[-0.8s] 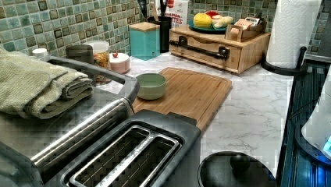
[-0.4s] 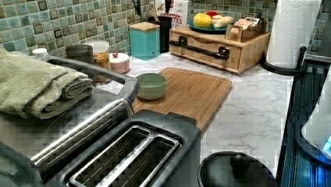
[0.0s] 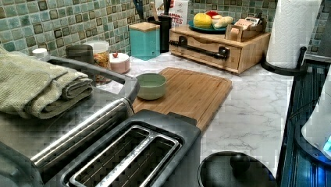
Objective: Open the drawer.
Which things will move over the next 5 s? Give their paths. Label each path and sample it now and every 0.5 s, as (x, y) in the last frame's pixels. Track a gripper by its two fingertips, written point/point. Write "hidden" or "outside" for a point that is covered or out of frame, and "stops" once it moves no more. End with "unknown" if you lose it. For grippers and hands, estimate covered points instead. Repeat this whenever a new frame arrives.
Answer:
black robot gripper: (142, 19)/(167, 14) (151, 23)/(172, 17) (163, 28)/(180, 21) (178, 36)/(194, 29) (183, 44)/(198, 36) (183, 51)/(198, 42) (182, 56)/(197, 46) (180, 56)/(195, 47) (180, 60)/(195, 51) (180, 62)/(195, 54) (178, 63)/(194, 55)

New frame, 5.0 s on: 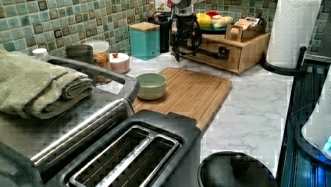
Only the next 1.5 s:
wooden drawer with black handle: (215, 45) (209, 48) (199, 53) (190, 57)
black robot gripper: (178, 63)/(194, 55) (166, 66)/(183, 60) (150, 72)/(169, 67) (138, 75)/(158, 71)

